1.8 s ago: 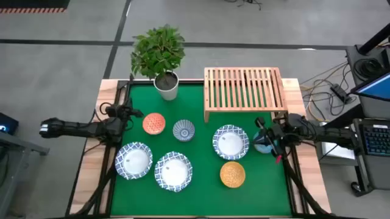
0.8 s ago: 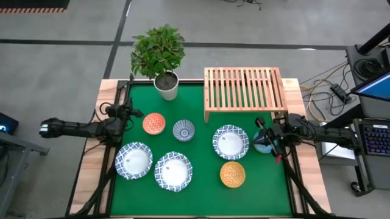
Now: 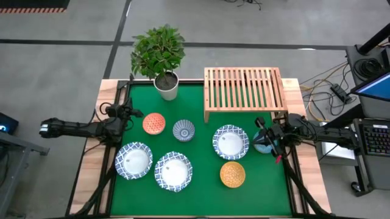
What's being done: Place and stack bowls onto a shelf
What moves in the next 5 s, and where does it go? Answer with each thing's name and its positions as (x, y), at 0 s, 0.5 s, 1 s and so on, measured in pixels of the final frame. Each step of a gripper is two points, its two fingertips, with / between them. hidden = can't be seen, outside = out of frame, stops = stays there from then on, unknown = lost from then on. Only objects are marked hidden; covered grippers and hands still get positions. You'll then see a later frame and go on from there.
dark blue striped bowl: (183, 130) (183, 130) (183, 130) (183, 130) (183, 130) (183, 130) (183, 130) (183, 130) (183, 130) (190, 125) (197, 119)
robot's left gripper: (131, 98)/(131, 98) (131, 98)/(131, 98) (142, 102)/(142, 102) (151, 106)/(151, 106) (160, 106)/(160, 106) (177, 131)/(177, 131) (185, 144)/(185, 144) (187, 140)/(188, 146) (186, 136)/(187, 142) (186, 140)/(186, 140) (189, 141)/(189, 141)
robot's right gripper: (249, 144)/(249, 144) (249, 144)/(249, 144) (251, 141)/(251, 141) (254, 124)/(254, 124) (255, 117)/(255, 117) (249, 127)/(249, 127) (258, 120)/(258, 120) (255, 125)/(255, 125) stops

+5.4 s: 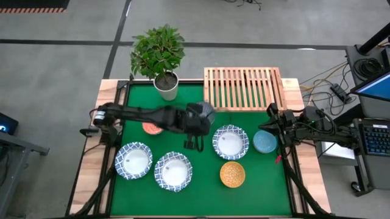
dark blue striped bowl: (204, 114) (211, 100) (219, 86) (224, 85) stops
robot's left gripper: (202, 124)/(202, 125) (217, 93)/(217, 93) (221, 95)/(221, 95) (224, 97)/(224, 97) (225, 93)/(224, 99) (225, 87)/(225, 96) (209, 97)/(210, 106) (189, 133)/(189, 141) (171, 134)/(170, 142) (158, 121)/(159, 129) (158, 123)/(159, 130)
robot's right gripper: (253, 128)/(253, 128) (253, 128)/(253, 128) (253, 128)/(253, 128) (253, 128)/(253, 128) (253, 128)/(253, 128) (253, 128)/(253, 128) (252, 123)/(252, 123) (242, 131)/(242, 131) (227, 138)/(227, 138) (224, 147)/(224, 147) (213, 153)/(214, 152)

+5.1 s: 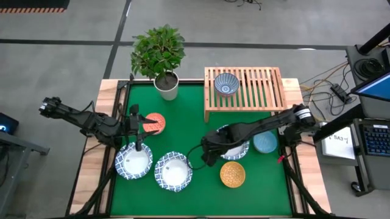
white plate with blue patterned rim: (230, 142) (230, 142) (230, 141) (227, 143) (194, 141) (216, 120) (239, 99) (258, 81) (263, 80) (259, 80) (257, 79)
white plate with blue patterned rim: (230, 143) (230, 143) (230, 142) (227, 144) (193, 142) (216, 121) (238, 99) (258, 82) (263, 81) (259, 80) (257, 80)
robot's right gripper: (212, 153)/(214, 151) (213, 152)/(217, 148) (215, 152)/(216, 150) (214, 151)/(214, 150) (195, 154)/(195, 154) (221, 99)/(222, 98) (244, 94)/(244, 93) (247, 88)/(248, 88) (251, 89)/(251, 89) stops

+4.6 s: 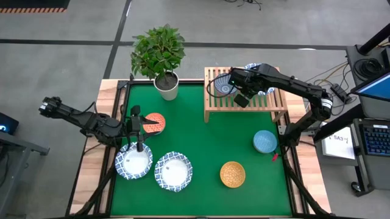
white plate with blue patterned rim: (258, 80) (257, 79) (257, 79) (254, 84) (244, 105) (233, 127) (220, 132) (206, 137) (196, 142) stops
white plate with blue patterned rim: (258, 80) (257, 80) (257, 80) (254, 85) (243, 106) (232, 128) (219, 133) (206, 138) (196, 142) stops
robot's left gripper: (159, 124)/(160, 131) (159, 123)/(160, 131) (159, 123)/(160, 131) (159, 123)/(160, 131) (160, 123)/(161, 130) (169, 132)/(168, 140) (178, 142)/(178, 149) (180, 146)/(180, 153) (180, 150)/(180, 156) (188, 154)/(187, 160) (188, 153)/(187, 159)
robot's right gripper: (248, 90)/(250, 87) (250, 89)/(252, 87) (250, 90)/(252, 87) (251, 93)/(253, 91) (251, 92)/(251, 92) (236, 137)/(236, 137) (200, 156)/(200, 156) (202, 151)/(204, 146) (208, 157)/(210, 151) (202, 158)/(204, 152) (202, 157)/(203, 153)

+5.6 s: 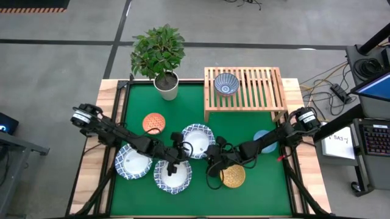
robot's left gripper: (188, 151)/(187, 156) (188, 151)/(187, 154) (188, 152)/(188, 152) (189, 150)/(189, 150) (189, 150)/(189, 150) (189, 150)/(189, 150) (182, 145)/(182, 145) (183, 145)/(183, 146) (184, 140)/(184, 146) (187, 139)/(187, 145) (188, 140)/(188, 144)
robot's right gripper: (202, 157)/(203, 153) (202, 157)/(203, 153) (202, 157)/(203, 153) (196, 154)/(197, 147) (196, 153)/(197, 147) (195, 150)/(195, 150) (197, 147)/(197, 147) (197, 150)/(197, 150) stops

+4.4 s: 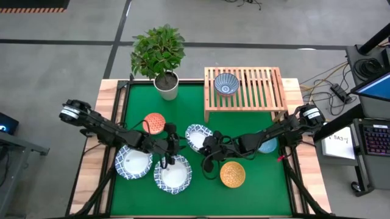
white plate with blue patterned rim: (200, 139) (198, 140) (201, 139) (204, 138) (207, 137) (210, 136) (213, 136) (214, 135) (215, 135) (217, 135) (217, 140)
white plate with blue patterned rim: (200, 139) (198, 141) (200, 143) (203, 146) (205, 149) (205, 155) (205, 161) (203, 161) (200, 162) stops
robot's left gripper: (186, 139)/(186, 145) (188, 139)/(188, 144) (190, 146)/(190, 146) (192, 144)/(192, 144) (189, 152)/(189, 152) (188, 155)/(186, 162) (191, 145)/(190, 155) (179, 147)/(177, 156) (172, 141)/(170, 151) (171, 139)/(170, 150) (171, 135)/(171, 145)
robot's right gripper: (197, 151)/(197, 151) (197, 152)/(197, 151) (197, 151)/(198, 147) (200, 145)/(202, 141) (205, 150)/(207, 144) (205, 152)/(207, 147) (214, 144)/(217, 140) (214, 144)/(217, 140) (218, 152)/(219, 147) (218, 154)/(219, 149) (218, 153)/(218, 152)

